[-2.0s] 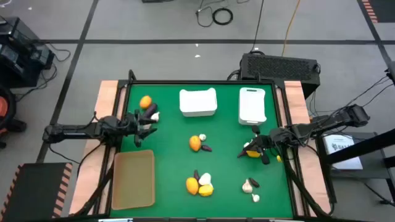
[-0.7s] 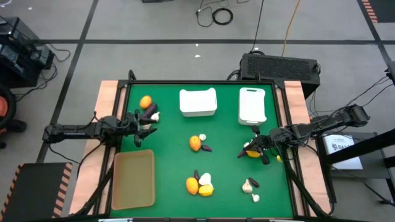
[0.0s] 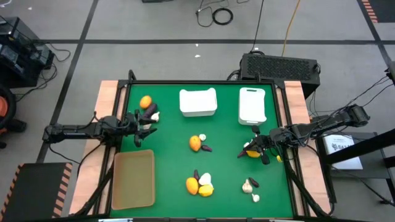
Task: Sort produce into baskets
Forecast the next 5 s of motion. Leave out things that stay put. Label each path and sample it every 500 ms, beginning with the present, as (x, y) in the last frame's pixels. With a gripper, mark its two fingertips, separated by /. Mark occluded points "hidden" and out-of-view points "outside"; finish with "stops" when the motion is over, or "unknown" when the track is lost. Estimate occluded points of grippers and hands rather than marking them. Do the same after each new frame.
robot's left gripper: (157, 122)/(157, 130) (157, 122)/(157, 130) (157, 122)/(157, 130) (157, 122)/(157, 129) (157, 124)/(157, 131) (168, 136)/(165, 145) (187, 177)/(181, 186) (199, 189)/(192, 197) (198, 183)/(190, 192) stops
robot's right gripper: (243, 150)/(243, 150) (243, 150)/(243, 150) (243, 150)/(243, 150) (241, 148)/(241, 148) (239, 142)/(239, 142) (229, 149)/(228, 146) (219, 175)/(218, 171) stops

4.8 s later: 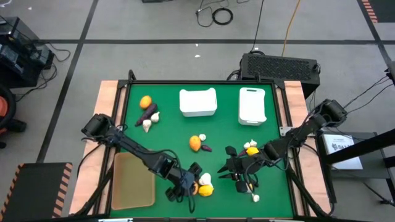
orange mango: (192, 186) (192, 186) (192, 186) hidden hidden (184, 183) (185, 183) (187, 183) (187, 183) hidden hidden
robot's left gripper: (199, 185)/(190, 194) (198, 185)/(189, 194) (198, 184)/(189, 193) (194, 182)/(187, 191) (198, 184)/(190, 193) (198, 185)/(190, 195) (198, 180)/(188, 193) (191, 171)/(186, 187) (188, 173)/(185, 188) (187, 173)/(184, 185) (168, 161)/(167, 172)

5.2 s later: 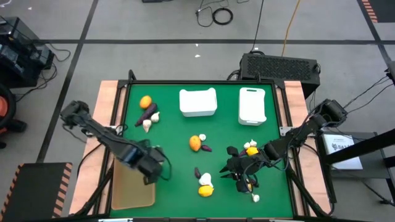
orange mango: hidden (142, 166) (144, 168) (146, 175) stops
orange mango: (146, 102) (146, 102) (146, 102) (146, 102) (146, 102) hidden hidden (146, 102) (146, 102) (145, 101) (145, 113)
robot's left gripper: (153, 159)/(156, 169) (138, 162)/(142, 171) (138, 162)/(143, 173) (149, 154)/(155, 166) (166, 133)/(173, 144) (145, 102)/(155, 109) (139, 92)/(149, 96) (140, 97)/(150, 102) (141, 100)/(151, 105) (143, 100)/(150, 104) (146, 104)/(152, 108)

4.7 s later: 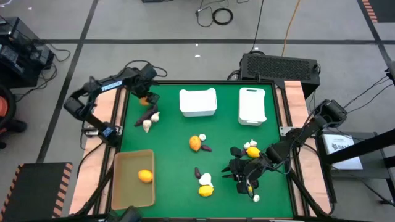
orange mango: (144, 99) (145, 125) (145, 151) (142, 162) (138, 164) hidden (137, 166) stops
robot's left gripper: (142, 97)/(150, 101) (149, 118)/(154, 123) (143, 151)/(147, 158) (140, 161)/(144, 169) (138, 159)/(143, 170) (152, 156)/(155, 167) (184, 150)/(185, 162) (200, 154)/(198, 167) (198, 156)/(196, 169) stops
robot's right gripper: (222, 177)/(222, 173) (221, 177)/(221, 173) (221, 177)/(221, 173) (221, 175)/(220, 171) (221, 175)/(220, 171) (221, 175)/(220, 171) (222, 174)/(222, 170) (245, 156)/(246, 153) (251, 156)/(255, 146) stops

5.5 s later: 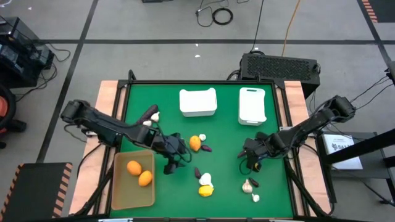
yellow lemon: hidden (223, 162) (183, 168) (153, 171) (146, 165) (148, 161) stops
robot's left gripper: (186, 153)/(184, 166) (158, 137)/(161, 149) (150, 124)/(155, 136) (139, 112)/(147, 121) (138, 112)/(147, 121) (138, 113)/(146, 123) (141, 114)/(149, 124) (154, 125)/(162, 133) (176, 138)/(183, 146) (188, 135)/(195, 143) (191, 137)/(199, 143)
robot's right gripper: (248, 159)/(250, 150) (218, 167)/(217, 157) (179, 174)/(178, 164) (146, 176)/(145, 166) (139, 170)/(139, 159) (141, 172)/(140, 157) (173, 171)/(171, 156) (195, 164)/(193, 150) (212, 168)/(209, 156) (228, 167)/(229, 156) (233, 172)/(234, 162)

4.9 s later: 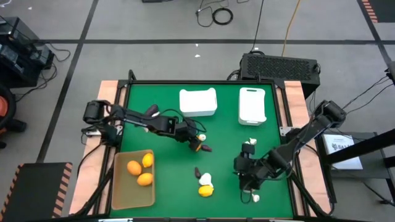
orange mango: (195, 143) (195, 143) (196, 144) (193, 148) (168, 152) (135, 170) hidden hidden hidden (125, 179) (126, 178)
robot's left gripper: (190, 136)/(198, 142) (192, 140)/(200, 146) (192, 141)/(199, 147) (194, 143)/(199, 150) (166, 148)/(170, 158) (139, 161)/(146, 172) (129, 172)/(135, 181) (127, 175)/(132, 185) (122, 172)/(129, 184) (137, 175)/(142, 188) (179, 180)/(179, 195)
robot's right gripper: (233, 172)/(234, 162) (232, 172)/(233, 163) (232, 173)/(233, 163) (231, 173)/(232, 164) (223, 173)/(224, 163) (219, 173)/(220, 163) (216, 168)/(217, 158) stops

